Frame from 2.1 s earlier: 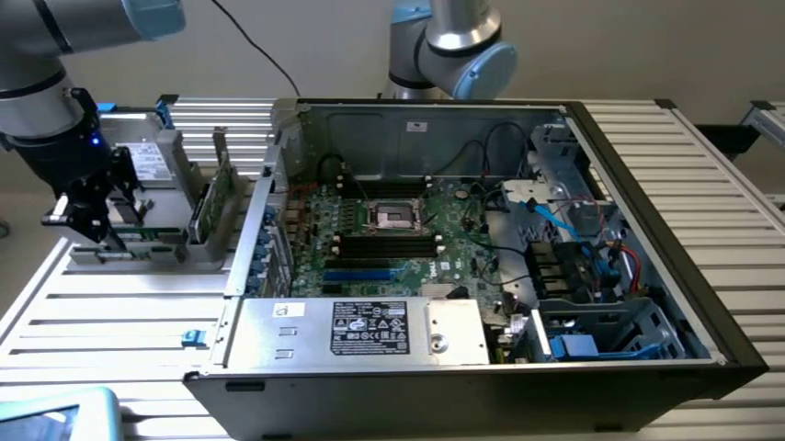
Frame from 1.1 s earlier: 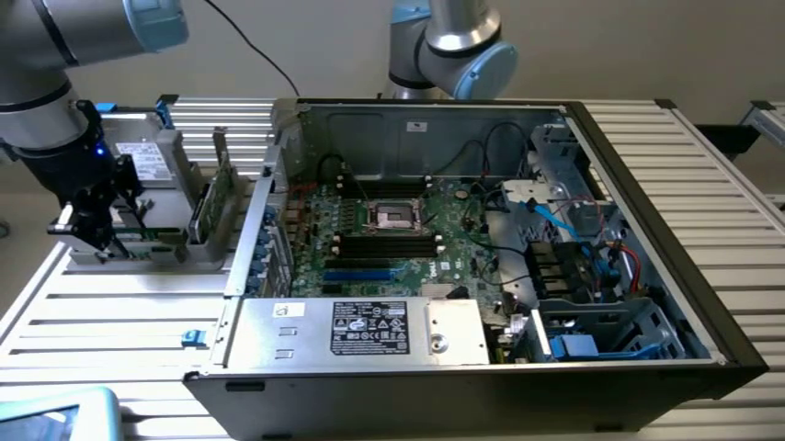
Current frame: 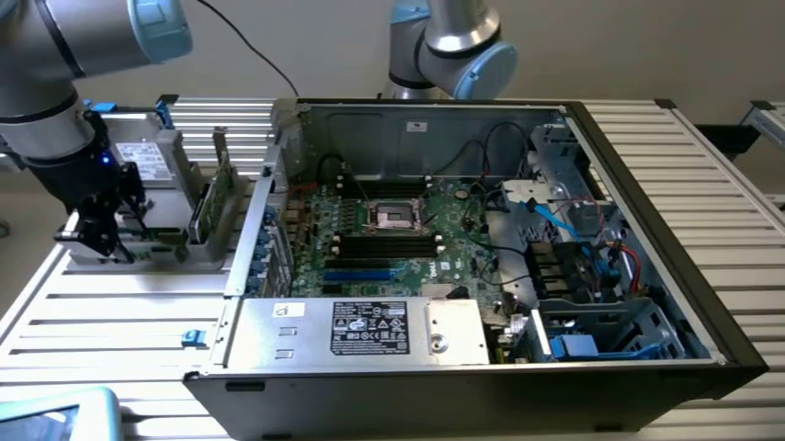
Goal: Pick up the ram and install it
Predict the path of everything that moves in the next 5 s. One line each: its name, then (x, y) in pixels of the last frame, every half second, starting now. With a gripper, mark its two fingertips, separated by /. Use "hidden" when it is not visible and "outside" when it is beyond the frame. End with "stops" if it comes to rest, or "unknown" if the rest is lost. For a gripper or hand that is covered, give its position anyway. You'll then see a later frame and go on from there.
green RAM stick: (125, 252) (125, 252) (125, 252) (125, 252) (121, 248) (116, 242) (108, 231) (99, 219) (88, 206) (79, 194) (77, 179)
gripper: (140, 236)/(125, 261) (143, 238)/(128, 263) (144, 240)/(130, 264) (141, 248)/(135, 258) (136, 250)/(134, 252) (129, 240)/(127, 242) (121, 229)/(120, 231) (113, 217)/(111, 219) (104, 205)/(103, 207) (95, 191)/(93, 193) (91, 177)/(89, 179)

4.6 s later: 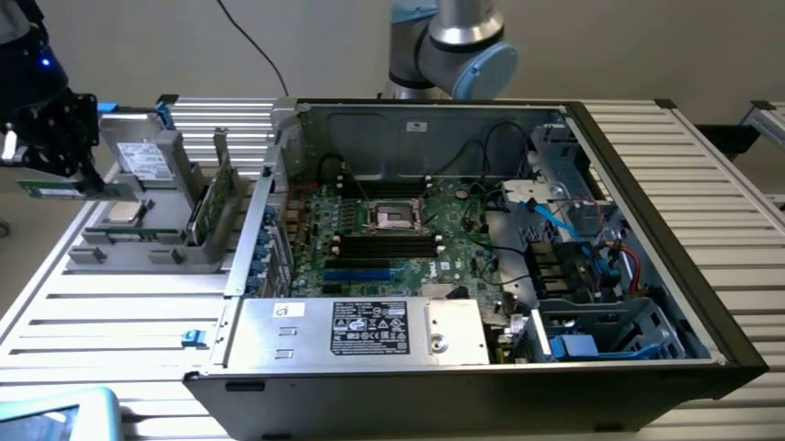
green RAM stick: (77, 191) (76, 176) (83, 165) (96, 157) (110, 149) (125, 141) (141, 133) (161, 128) (183, 124) (204, 124) (223, 124)
gripper: (93, 189)/(91, 191) (91, 174)/(89, 176) (97, 161)/(95, 163) (113, 154)/(111, 156) (128, 147)/(127, 149) (143, 138)/(142, 140) (160, 130)/(159, 131) (180, 124)/(178, 125) (201, 121)/(200, 123) (224, 121)/(223, 123) (247, 120)/(246, 122)

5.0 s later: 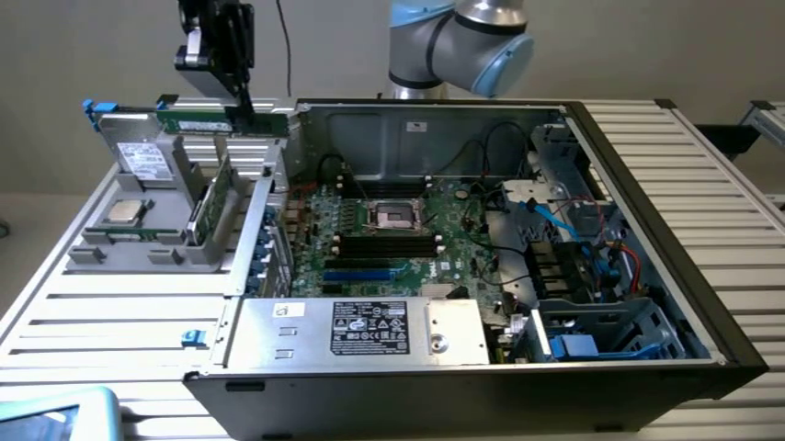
green RAM stick: (223, 124) (249, 123) (273, 123) (296, 122) (315, 121) (331, 121) (343, 122) (355, 123) (366, 124) (378, 123) (389, 123)
gripper: (247, 120)/(246, 122) (270, 119)/(269, 121) (293, 119)/(292, 121) (316, 119)/(315, 121) (338, 117)/(337, 119) (350, 118)/(350, 119) (355, 119)/(355, 120) (370, 119)/(370, 121) (381, 119)/(381, 121) (386, 117)/(386, 119) (403, 117)/(403, 119)

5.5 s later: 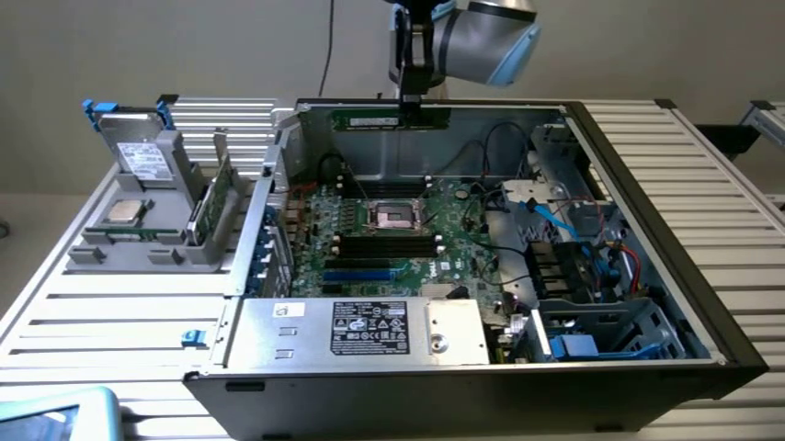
green RAM stick: (391, 120) (391, 120) (391, 120) (391, 120) (391, 120) (391, 123) (390, 127) (390, 131) (390, 139) (390, 147) (390, 154)
gripper: (408, 115)/(409, 117) (408, 115)/(408, 117) (407, 115)/(408, 117) (408, 115)/(408, 117) (408, 115)/(408, 117) (408, 117)/(408, 119) (408, 120)/(408, 122) (407, 125)/(408, 127) (407, 132)/(407, 133) (407, 140)/(407, 142) (407, 149)/(407, 151)

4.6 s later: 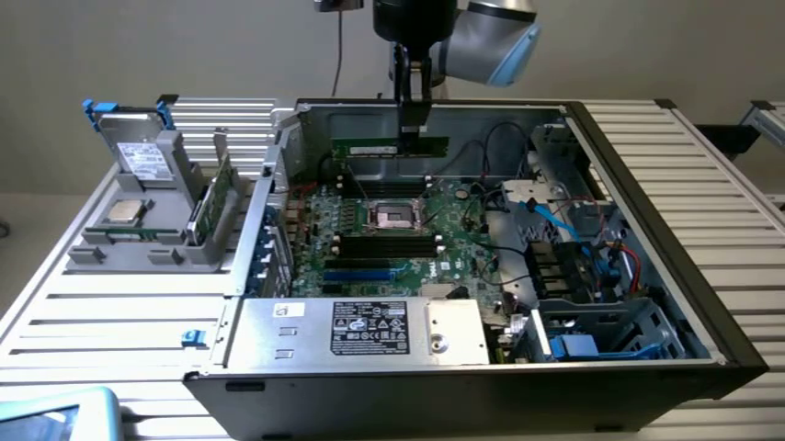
green RAM stick: (390, 148) (389, 155) (389, 162) (390, 165) (392, 169) (392, 175) (392, 181) (392, 187) (392, 192) (392, 197) (392, 202)
gripper: (407, 142)/(407, 144) (407, 151)/(407, 152) (407, 156)/(407, 158) (408, 160)/(408, 161) (410, 164)/(410, 166) (410, 170)/(410, 171) (410, 176)/(410, 177) (409, 181)/(409, 183) (409, 187)/(409, 189) (408, 193)/(409, 195) (408, 198)/(408, 200)

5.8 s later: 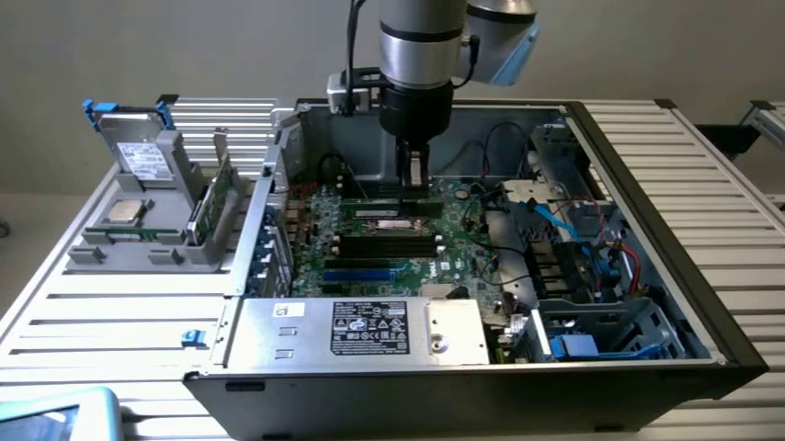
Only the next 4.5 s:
green RAM stick: (391, 211) (391, 217) (390, 223) (390, 228) (390, 230) (390, 232) (390, 235) stops
gripper: (407, 207)/(407, 209) (406, 213)/(406, 215) (406, 219)/(406, 221) (405, 224)/(405, 226) (405, 227)/(405, 229) (405, 227)/(405, 229) (404, 230)/(405, 232) (404, 234)/(404, 236) stops

